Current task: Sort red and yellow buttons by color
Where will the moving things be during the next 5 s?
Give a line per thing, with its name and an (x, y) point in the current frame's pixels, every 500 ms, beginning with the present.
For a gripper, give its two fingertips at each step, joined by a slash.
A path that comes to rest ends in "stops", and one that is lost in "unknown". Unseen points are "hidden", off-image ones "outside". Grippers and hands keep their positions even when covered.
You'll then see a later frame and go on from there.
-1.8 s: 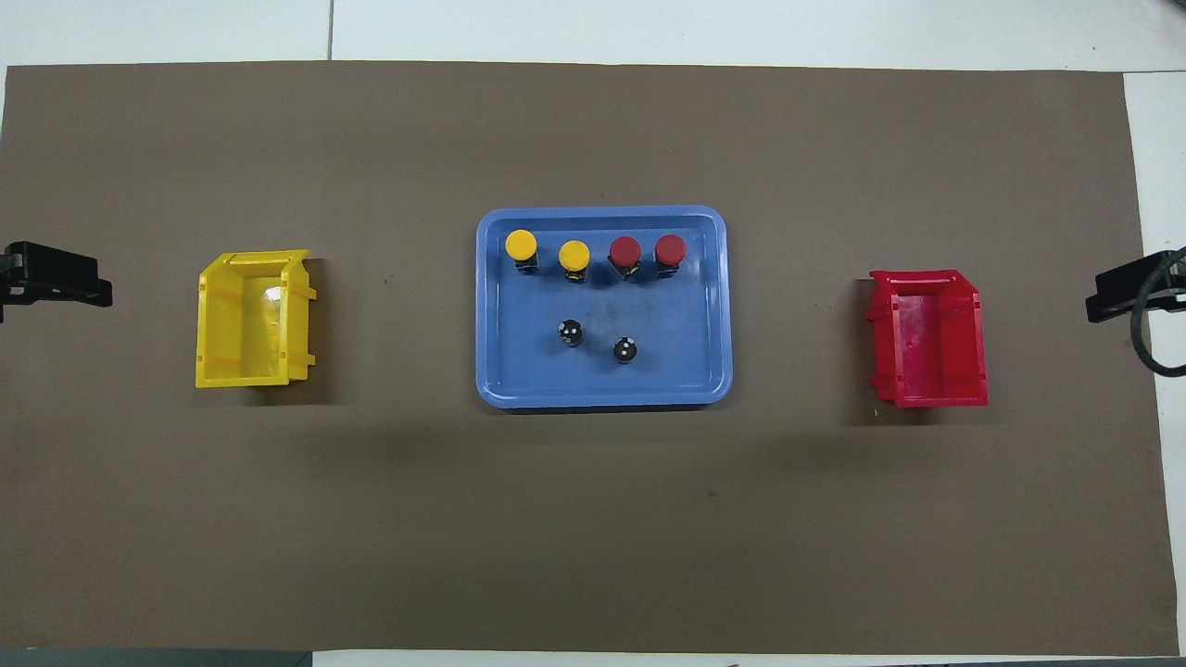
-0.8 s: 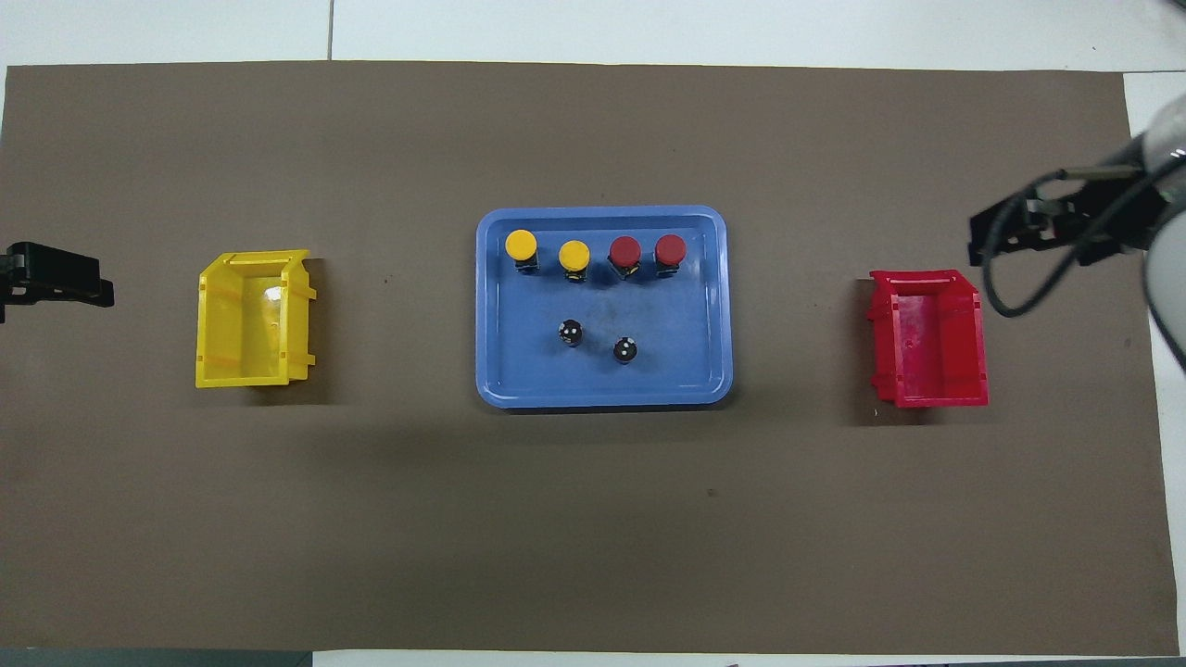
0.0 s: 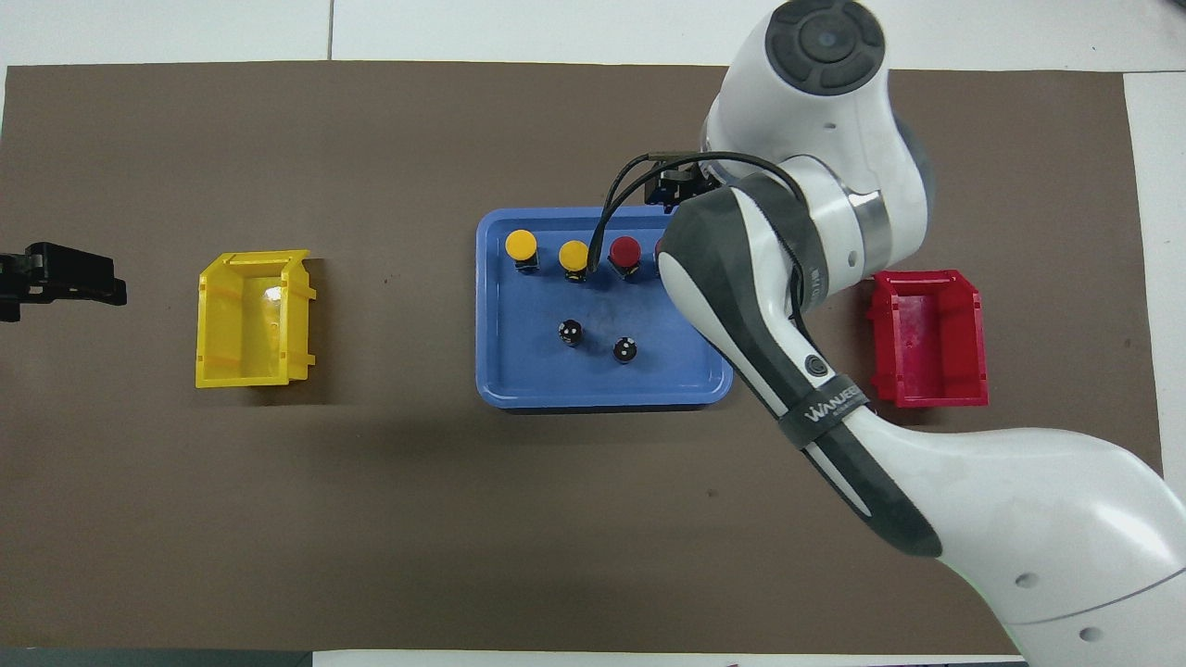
robot's left gripper: (112, 292)/(11, 309) (120, 297)/(20, 313) (121, 299)/(21, 315) (121, 300)/(21, 316) (120, 300)/(21, 317) (120, 300)/(21, 317) (121, 300)/(21, 317) (123, 297)/(24, 315) (406, 269)/(326, 287) (509, 243)/(441, 262) (538, 232)/(479, 251)
robot's right gripper: (745, 204)/(669, 202) (721, 219)/(653, 215) (712, 238)/(649, 236) (707, 244)/(647, 242) (702, 249)/(648, 248) (686, 251)/(657, 251) (712, 234)/(682, 234) (920, 253)/(884, 258) (971, 304)/(938, 308) (961, 336)/(930, 339) (954, 351)/(924, 353)

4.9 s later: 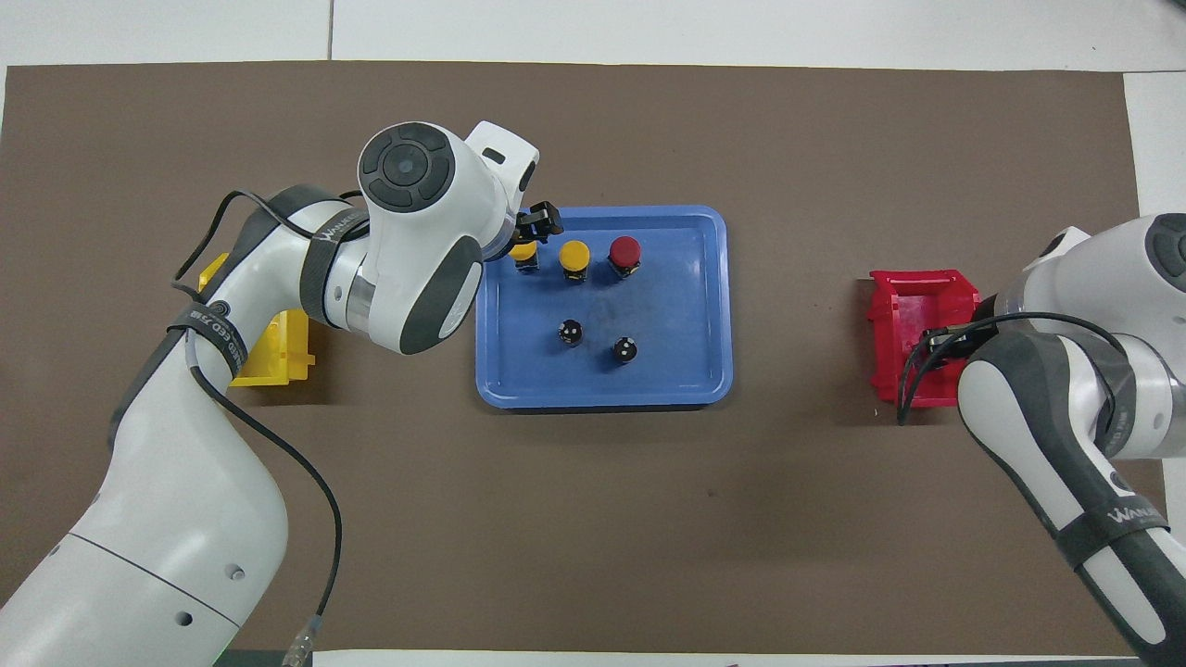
yellow push button: (523, 250) (522, 250) (489, 238) (305, 264) (228, 300) (232, 324) (243, 332) stops
robot's left gripper: (537, 232)/(476, 251) (527, 231)/(499, 240) (506, 221)/(476, 231) (288, 244)/(253, 248) (229, 294)/(195, 298) (233, 309)/(201, 314) (245, 323)/(215, 327) (251, 325)/(221, 330) (259, 317)/(209, 325) (253, 270)/(194, 281) (315, 265)/(240, 277)
robot's right gripper: (957, 347)/(926, 350) (951, 357)/(921, 360) (951, 366)/(917, 369) (968, 356)/(916, 361) (980, 292)/(924, 299) (810, 221)/(751, 223) (661, 208)/(608, 207) (655, 216)/(603, 215) (656, 232)/(605, 231) (654, 244)/(603, 244) (642, 252)/(610, 252)

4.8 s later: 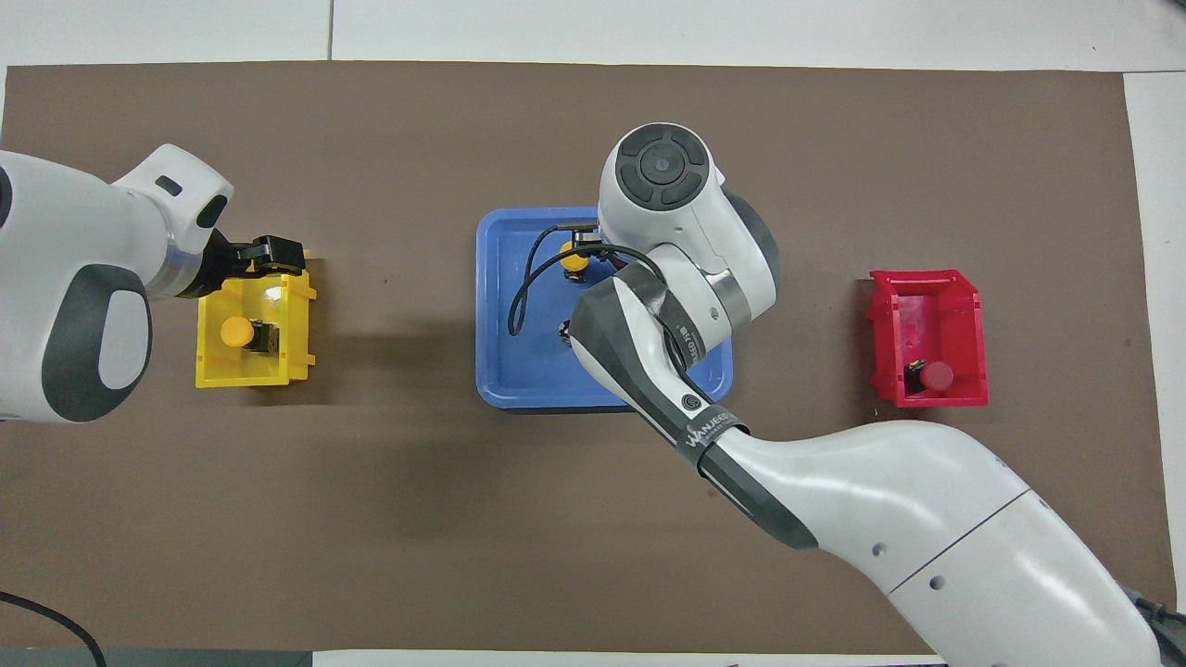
red push button: hidden hidden (834, 228) hidden hidden hidden (923, 321) stops
yellow push button: (574, 259) (574, 259) (574, 259) (574, 259) (574, 259) hidden (324, 182) (257, 219) (243, 265) (248, 291) (243, 291)
robot's left gripper: (292, 264)/(217, 278) (339, 266)/(264, 277) (440, 241)/(368, 262) (589, 246)/(525, 269) (585, 243)/(550, 257) (576, 245)/(548, 256) (420, 175)/(387, 187) (264, 208)/(231, 215) (247, 249)/(214, 253) (250, 275)/(219, 278) (246, 276)/(215, 279)
robot's right gripper: (650, 251)/(604, 251) (657, 245)/(627, 245) (877, 217)/(842, 221) (980, 263)/(947, 269) (957, 289)/(926, 294) (938, 310)/(908, 315) (952, 305)/(905, 314) (989, 273)/(934, 284) (1086, 289)/(992, 307) (1177, 301)/(1068, 316) outside/(1122, 309)

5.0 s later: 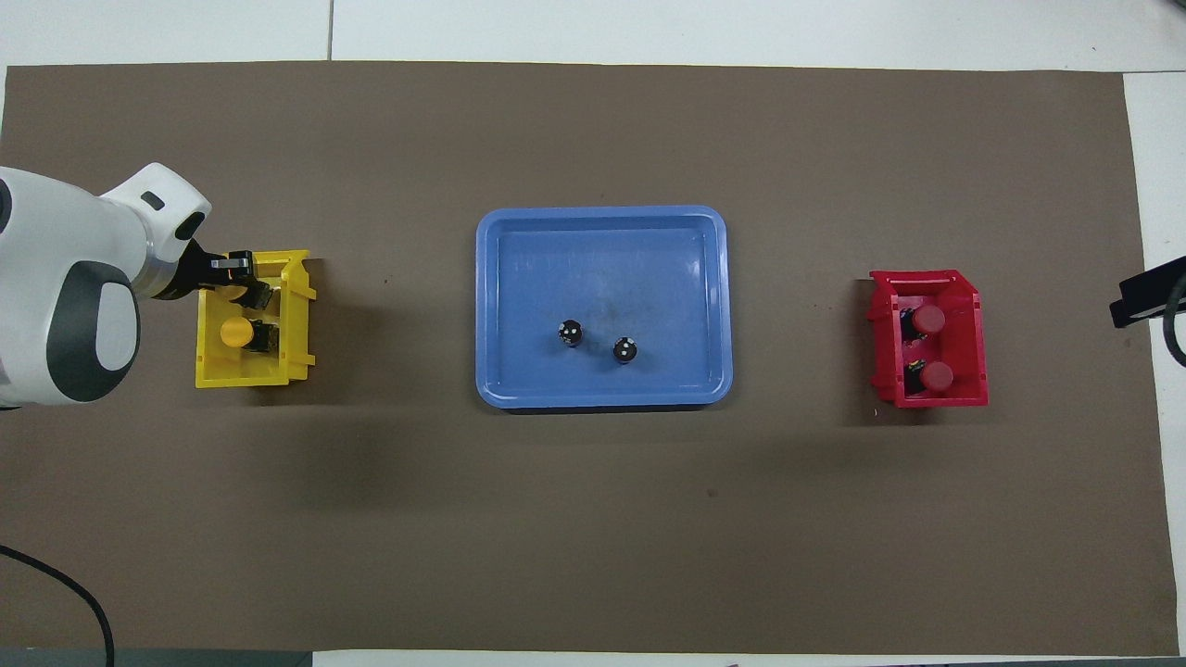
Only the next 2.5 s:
robot's left gripper: (246, 276)/(215, 280) (251, 275)/(218, 278) (254, 258)/(188, 266) (189, 247)/(102, 257) (131, 286)/(25, 294) (106, 294)/outside

